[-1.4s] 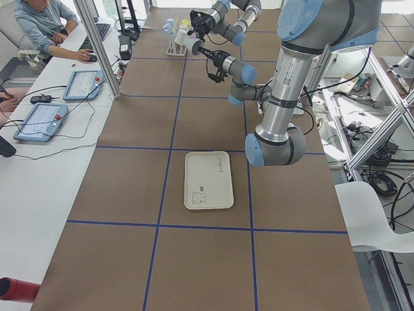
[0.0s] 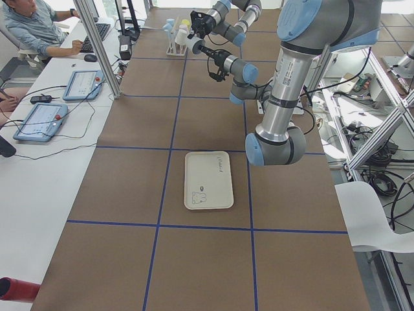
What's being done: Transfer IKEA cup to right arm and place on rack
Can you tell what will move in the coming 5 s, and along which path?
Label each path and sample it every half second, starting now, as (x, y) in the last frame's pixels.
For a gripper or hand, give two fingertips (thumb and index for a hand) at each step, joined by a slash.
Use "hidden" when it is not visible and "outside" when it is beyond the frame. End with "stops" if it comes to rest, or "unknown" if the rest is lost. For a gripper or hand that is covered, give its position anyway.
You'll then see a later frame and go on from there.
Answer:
pale grey IKEA cup: (195, 45) (194, 41) (181, 32) (166, 22) (160, 16) (156, 12) (154, 16) (158, 18) (162, 21) (164, 25) (166, 31)
hand of person in blue shirt on the right: (80, 42)/(83, 44) (79, 40)/(82, 41) outside outside outside (65, 28)/(69, 30) stops
hand of person in blue shirt on the left: (77, 13)/(82, 17) (76, 7)/(81, 9) (76, 14)/(81, 16) (76, 24)/(80, 26) (71, 25)/(75, 28) (66, 25)/(71, 29) stops
robot's left gripper: (201, 48)/(200, 48) (206, 51)/(198, 44) (208, 53)/(200, 43) (204, 74)/(198, 59) (196, 96)/(191, 78) (195, 111)/(191, 93) (195, 114)/(191, 96) stops
robot's right gripper: (189, 39)/(191, 49) (188, 37)/(190, 48) (175, 24)/(177, 34) (161, 17)/(163, 23) (155, 12)/(156, 10) (153, 15)/(154, 9) (152, 19)/(152, 13) (155, 21)/(156, 15) (159, 24)/(160, 18) (162, 27)/(162, 21) (163, 29)/(163, 23)

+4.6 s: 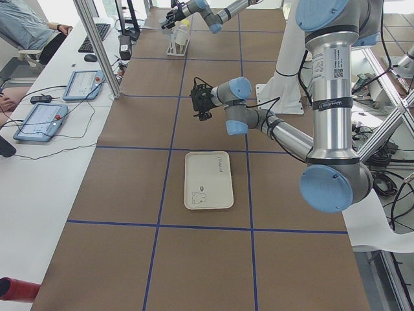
pale grey IKEA cup: (165, 26) (166, 32) (166, 36) stops
robot's left gripper: (195, 115)/(191, 97) (195, 115)/(191, 96) (195, 115)/(191, 96) (191, 120)/(190, 102) (184, 144)/(190, 127) (181, 175)/(189, 157) (185, 204)/(191, 183) (194, 231)/(201, 209) (200, 223)/(205, 201) (203, 226)/(207, 204) (202, 226)/(207, 204)
robot's right gripper: (162, 28)/(162, 21) (163, 30)/(164, 23) (164, 31)/(165, 22) (164, 24)/(164, 17) (171, 9)/(169, 1) (184, 1)/outside (196, 6)/outside (204, 10)/(203, 5) (207, 11)/(206, 6) (211, 11)/(210, 6) (210, 8)/(210, 3)

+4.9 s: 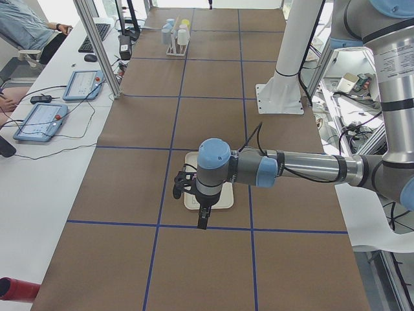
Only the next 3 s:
hand of person in blue shirt on the right: (67, 27)/(71, 29) (65, 26)/(70, 28) (62, 24)/(68, 27) (56, 21)/(62, 24) (53, 19)/(59, 21) (51, 18)/(57, 18) (50, 18)/(56, 18)
hand of person in blue shirt on the left: (67, 25)/(72, 28) (67, 25)/(71, 27) (64, 23)/(69, 26) (58, 19)/(65, 24) (55, 17)/(61, 19) (52, 14)/(58, 14) (52, 14)/(58, 14)
robot's left gripper: (202, 226)/(207, 204) (198, 225)/(203, 203) (189, 223)/(195, 201) (181, 215)/(188, 193) (178, 214)/(185, 192) (182, 218)/(188, 195) (184, 218)/(189, 196)

